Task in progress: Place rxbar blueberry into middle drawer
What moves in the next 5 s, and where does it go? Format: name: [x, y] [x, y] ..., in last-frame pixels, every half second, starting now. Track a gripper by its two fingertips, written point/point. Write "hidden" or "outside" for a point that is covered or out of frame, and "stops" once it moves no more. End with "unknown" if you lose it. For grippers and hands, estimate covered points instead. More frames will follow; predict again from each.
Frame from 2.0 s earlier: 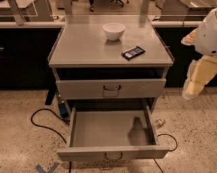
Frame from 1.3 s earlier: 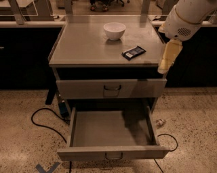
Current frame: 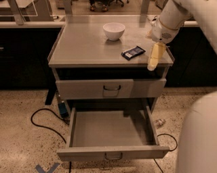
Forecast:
robot gripper with yellow fingers: [151, 69]/[147, 36] [139, 71]/[134, 42] [131, 71]/[125, 46] [125, 64]/[123, 38] [126, 67]/[124, 40] [124, 67]/[123, 40] [119, 64]/[119, 39] [121, 59]/[121, 32] [123, 62]/[122, 36] [124, 67]/[122, 43] [129, 65]/[131, 39]

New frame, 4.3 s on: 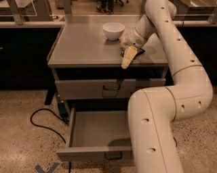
robot gripper with yellow fingers: [124, 67]/[122, 43] [126, 66]/[126, 41] [128, 65]/[131, 39] [128, 64]/[132, 38] [131, 60]/[135, 33] [130, 61]/[135, 36] [130, 63]/[133, 38] [129, 64]/[133, 39] [129, 67]/[133, 43] stops

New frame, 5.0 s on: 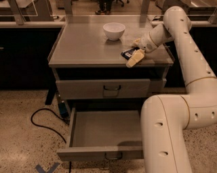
dark blue snack bar: [133, 53] [136, 51] [147, 45] stops
robot gripper with yellow fingers: [128, 66]/[132, 44] [128, 58]/[131, 42] [129, 35]/[128, 33] [133, 27]/[130, 24] [133, 28]/[130, 25] [132, 31]/[132, 20] [132, 40]/[138, 4] [133, 40]/[140, 5] [138, 40]/[145, 8] [140, 39]/[148, 11] [139, 38]/[148, 14]

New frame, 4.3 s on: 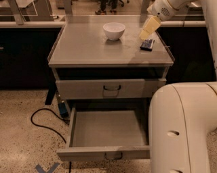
robot gripper with yellow fingers: [141, 40]/[148, 10] [139, 38]/[148, 13] [137, 37]/[148, 16] [138, 35]/[149, 18] [144, 32]/[154, 20] [143, 40]/[153, 28] [140, 46]/[150, 33] [136, 53]/[147, 37] [134, 54]/[145, 38] [133, 49]/[146, 37] [133, 48]/[146, 36]

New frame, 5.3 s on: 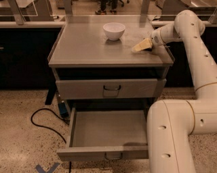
dark blue snack bar: [147, 45] [147, 45] [146, 45] [146, 46] [145, 46] [145, 47] [143, 46] [142, 46] [142, 46] [152, 50] [152, 51]
robot gripper with yellow fingers: [133, 51]/[144, 38] [133, 51]/[144, 39] [133, 52]/[143, 40] [134, 52]/[143, 41] [134, 51]/[142, 42] [135, 51]/[141, 43] [135, 50]/[140, 44] [136, 49]/[138, 45] [136, 49]/[138, 45] [147, 54]/[149, 50] [148, 54]/[150, 50]

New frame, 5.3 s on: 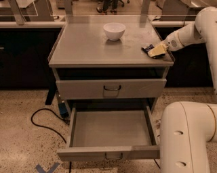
dark blue snack bar: [153, 52] [162, 53] [164, 53] [175, 53] [199, 49] [202, 50] [211, 53] [211, 65] [208, 69] [201, 93] [192, 121]
robot gripper with yellow fingers: [149, 55]/[151, 51] [160, 57]/[162, 51] [163, 57]/[165, 51] [173, 58]/[176, 50] [196, 55]/[200, 44] [200, 57]/[204, 45] [212, 63]/[216, 48] [212, 75]/[216, 59] [209, 79]/[214, 62] [200, 106]/[204, 86] [190, 132]/[192, 113]

